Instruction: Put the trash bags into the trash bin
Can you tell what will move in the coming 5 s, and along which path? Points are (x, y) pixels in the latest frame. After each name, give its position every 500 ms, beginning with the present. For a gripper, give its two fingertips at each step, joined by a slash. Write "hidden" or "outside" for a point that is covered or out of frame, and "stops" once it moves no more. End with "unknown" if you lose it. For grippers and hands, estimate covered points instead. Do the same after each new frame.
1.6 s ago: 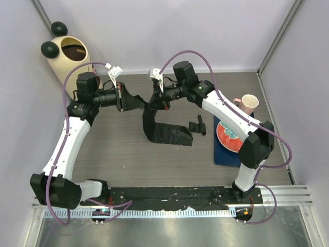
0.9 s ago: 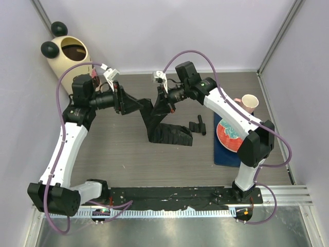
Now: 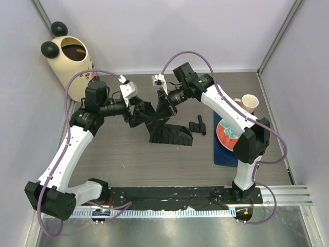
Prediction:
robot's left gripper: (144, 103)/(150, 117) (150, 102)/(150, 102) (143, 102)/(143, 102) (142, 97)/(142, 97) (145, 100)/(145, 100) (141, 108)/(141, 108) (129, 104)/(135, 110) (149, 101)/(153, 111) (146, 99)/(152, 107) (150, 104)/(150, 104) (149, 115)/(149, 115)
robot's right gripper: (153, 120)/(153, 120) (157, 124)/(157, 124) (160, 117)/(160, 117) (155, 112)/(157, 103) (145, 105)/(145, 105) (147, 110)/(147, 110) (153, 107)/(153, 107) (147, 103)/(147, 103) (146, 99)/(146, 99) (147, 98)/(147, 98) (155, 88)/(155, 87)

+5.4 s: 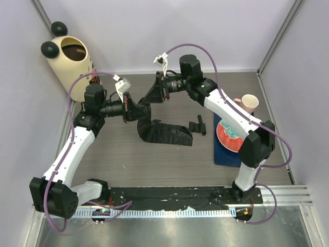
robot's left gripper: (149, 114)/(149, 114) (147, 112)/(147, 112) (139, 98)/(139, 98) (144, 97)/(144, 97) (144, 106)/(144, 106) (145, 108)/(145, 108) (147, 108)/(147, 108) (137, 100)/(143, 109) (145, 97)/(149, 106) (147, 100)/(149, 105) (149, 102)/(149, 102)
robot's right gripper: (144, 101)/(144, 99) (152, 102)/(152, 102) (166, 96)/(166, 96) (148, 107)/(148, 99) (157, 91)/(157, 87) (157, 94)/(153, 92) (150, 101)/(149, 101) (150, 93)/(150, 93) (150, 99)/(150, 99) stops

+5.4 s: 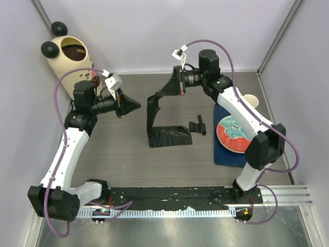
long unrolled black trash bag: (165, 128) (164, 129) (164, 129) (164, 129) (164, 128) (165, 128) (166, 130) (167, 131) (166, 130) (165, 122) (174, 112)
robot's left gripper: (141, 105)/(141, 105) (150, 97)/(153, 104) (153, 104)/(153, 105) (150, 104)/(150, 104) (151, 102)/(151, 102) (147, 105)/(148, 108) (147, 93)/(151, 105) (155, 98)/(157, 103) (152, 104)/(152, 104) (143, 110)/(143, 110) (133, 126)/(133, 126)
robot's right gripper: (158, 95)/(158, 95) (154, 100)/(154, 100) (153, 102)/(153, 102) (159, 98)/(159, 95) (155, 100)/(154, 97) (156, 99)/(156, 99) (158, 104)/(158, 104) (158, 106)/(158, 106) (162, 101)/(162, 101) (175, 85)/(175, 85) (188, 64)/(188, 64)

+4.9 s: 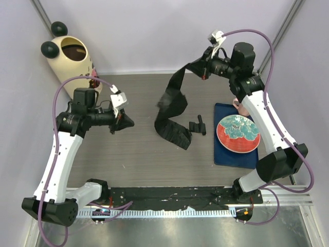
long unrolled black trash bag: (172, 113) (175, 113) (171, 116) (171, 117) (169, 118) (162, 116) (156, 115) (152, 113) (157, 119) stops
robot's left gripper: (134, 123)/(134, 123) (129, 117)/(137, 131) (141, 72)/(149, 87) (156, 80)/(160, 97) (160, 93)/(160, 93) (161, 118)/(161, 119) (159, 135)/(159, 135) (156, 140)/(155, 142) (144, 116)/(145, 133) (151, 99)/(155, 106) (160, 99)/(161, 101)
robot's right gripper: (187, 66)/(187, 66) (186, 60)/(186, 60) (165, 81)/(165, 81) (163, 83)/(163, 83) (162, 82)/(162, 82) (161, 70)/(161, 70) (164, 53)/(164, 53) (164, 54)/(164, 54) (164, 60)/(164, 60) stops

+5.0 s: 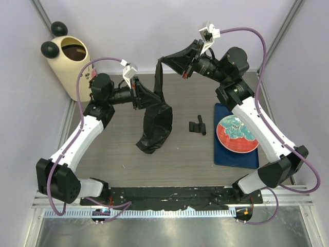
long unrolled black trash bag: (156, 118) (158, 116) (160, 109) (165, 110) (169, 110) (168, 108) (163, 106) (159, 119) (157, 126) (157, 127) (167, 109)
robot's left gripper: (160, 99)/(161, 101) (164, 101)/(164, 106) (172, 104)/(172, 104) (160, 100)/(163, 106) (171, 98)/(180, 113) (177, 96)/(180, 100) (154, 92)/(154, 92) (153, 96)/(153, 97) (162, 105)/(162, 105) (159, 100)/(159, 100) (163, 109)/(165, 115)
robot's right gripper: (162, 58)/(162, 58) (161, 57)/(161, 57) (165, 53)/(165, 53) (183, 53)/(183, 53) (179, 52)/(179, 52) (177, 50)/(177, 50) (197, 61)/(197, 61) (190, 115)/(195, 102) (168, 116)/(168, 99) (168, 103)/(168, 103) (178, 79)/(178, 79)

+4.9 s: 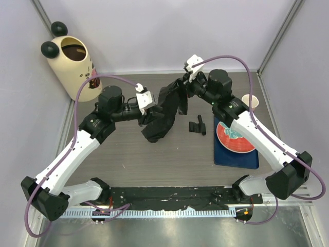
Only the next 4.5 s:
long unrolled black trash bag: (167, 110) (167, 104) (164, 108) (160, 110) (160, 112) (162, 116) (162, 118) (161, 115) (159, 111) (159, 109)
robot's left gripper: (162, 109)/(164, 115) (150, 75)/(154, 81) (169, 89)/(171, 96) (168, 97)/(170, 103) (159, 87)/(160, 93) (161, 90)/(161, 92) (164, 94)/(164, 96) (164, 96)/(164, 96) (155, 86)/(155, 86) (157, 88)/(157, 88)
robot's right gripper: (178, 80)/(178, 80) (176, 79)/(176, 79) (171, 83)/(171, 83) (167, 86)/(167, 86) (166, 87)/(166, 87) (165, 89)/(165, 89) (164, 91)/(164, 91) (161, 91)/(162, 89) (179, 81)/(183, 76) (159, 89)/(160, 87)

